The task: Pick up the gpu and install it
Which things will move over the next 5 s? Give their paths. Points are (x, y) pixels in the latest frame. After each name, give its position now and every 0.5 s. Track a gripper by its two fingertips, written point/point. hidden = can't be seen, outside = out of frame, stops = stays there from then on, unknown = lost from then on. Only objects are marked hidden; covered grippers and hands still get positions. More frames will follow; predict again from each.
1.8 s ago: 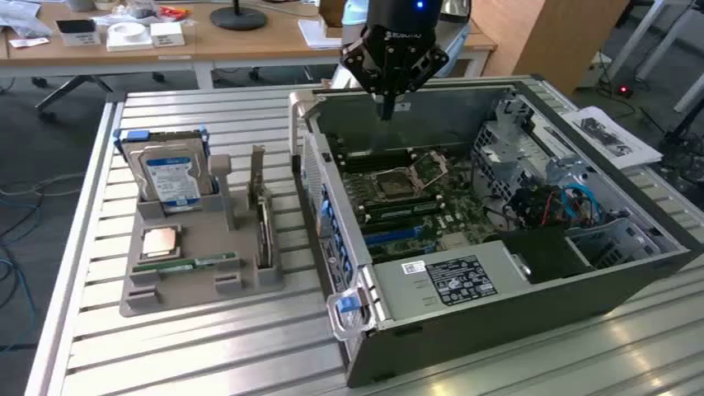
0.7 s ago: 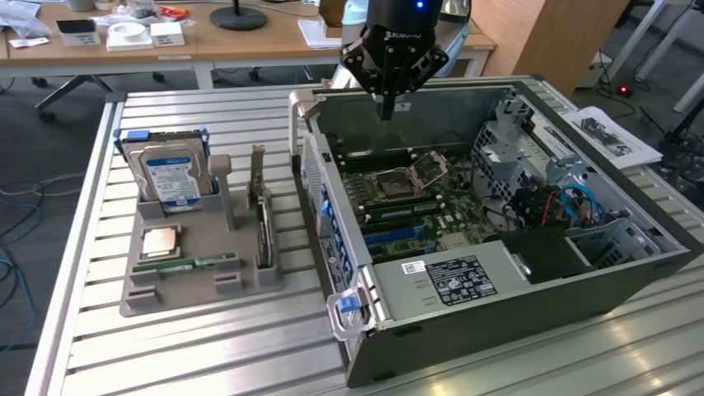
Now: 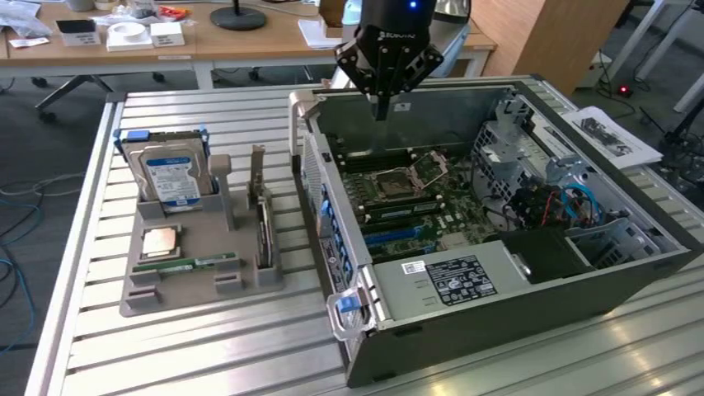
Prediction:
gripper: (378, 117)/(377, 117) (369, 118)/(368, 118) (359, 118)/(359, 118) (352, 119)/(352, 119) (344, 120)/(343, 120) (337, 120)/(337, 120) (330, 121)/(330, 121) (326, 121)/(325, 122) (322, 122)/(322, 122) (319, 122)/(318, 122) (314, 123)/(314, 123)

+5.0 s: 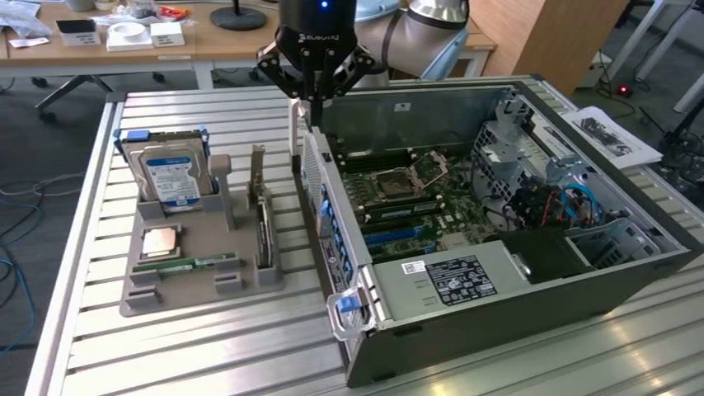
gripper: (314, 123)/(314, 123) (311, 123)/(311, 123) (307, 123)/(307, 123) (304, 124)/(303, 124) (297, 124)/(297, 125) (291, 125)/(290, 125) (284, 126)/(284, 126) (278, 126)/(277, 126) (272, 127)/(272, 127) stops

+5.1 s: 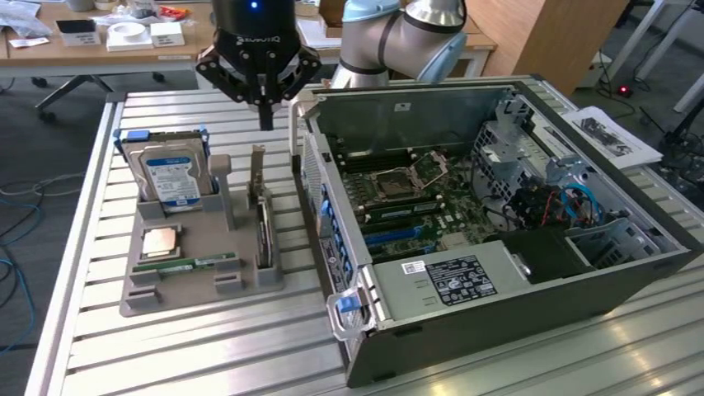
gripper: (266, 127)/(266, 127) (261, 128)/(260, 128) (260, 128)/(259, 128) (259, 132)/(258, 132) (259, 138)/(258, 138) (258, 142)/(257, 142) (255, 142)/(255, 142) stops

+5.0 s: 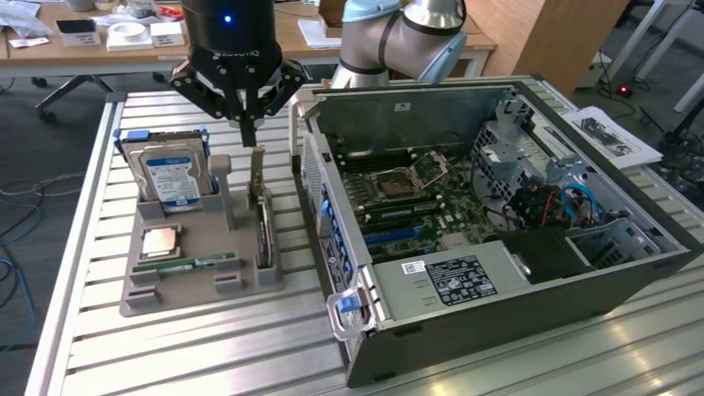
gripper: (250, 143)/(250, 143) (256, 143)/(244, 144) (264, 142)/(236, 144) (266, 141)/(233, 144) (267, 144)/(234, 146) (267, 145)/(234, 147) (267, 146)/(234, 149) (267, 149)/(234, 151) (267, 153)/(235, 155) stops

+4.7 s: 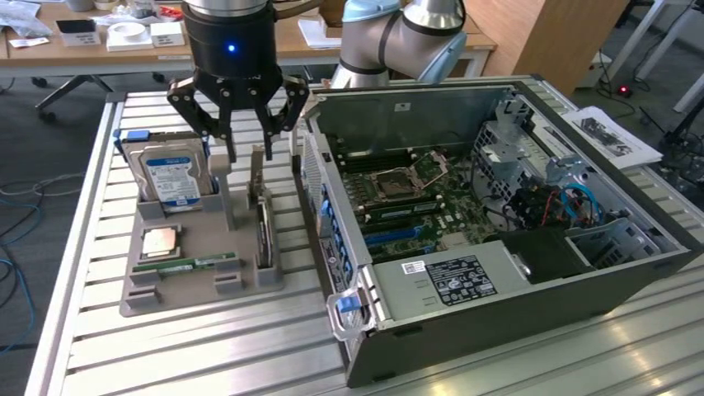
gripper: (268, 157)/(235, 159) (268, 157)/(235, 159) (268, 157)/(235, 159) (268, 159)/(236, 161) (268, 164)/(237, 167) (269, 169)/(238, 172) (269, 174)/(239, 177) stops

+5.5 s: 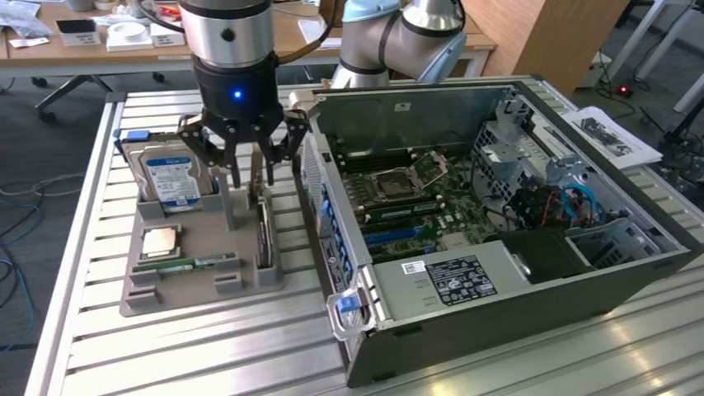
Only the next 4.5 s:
gripper: (270, 182)/(240, 185) (270, 186)/(241, 188) (270, 186)/(241, 188) (273, 186)/(244, 188) (274, 188)/(245, 190) (275, 191)/(246, 194) (275, 192)/(246, 195) (275, 193)/(246, 196) (275, 198)/(247, 200) (276, 202)/(248, 205)

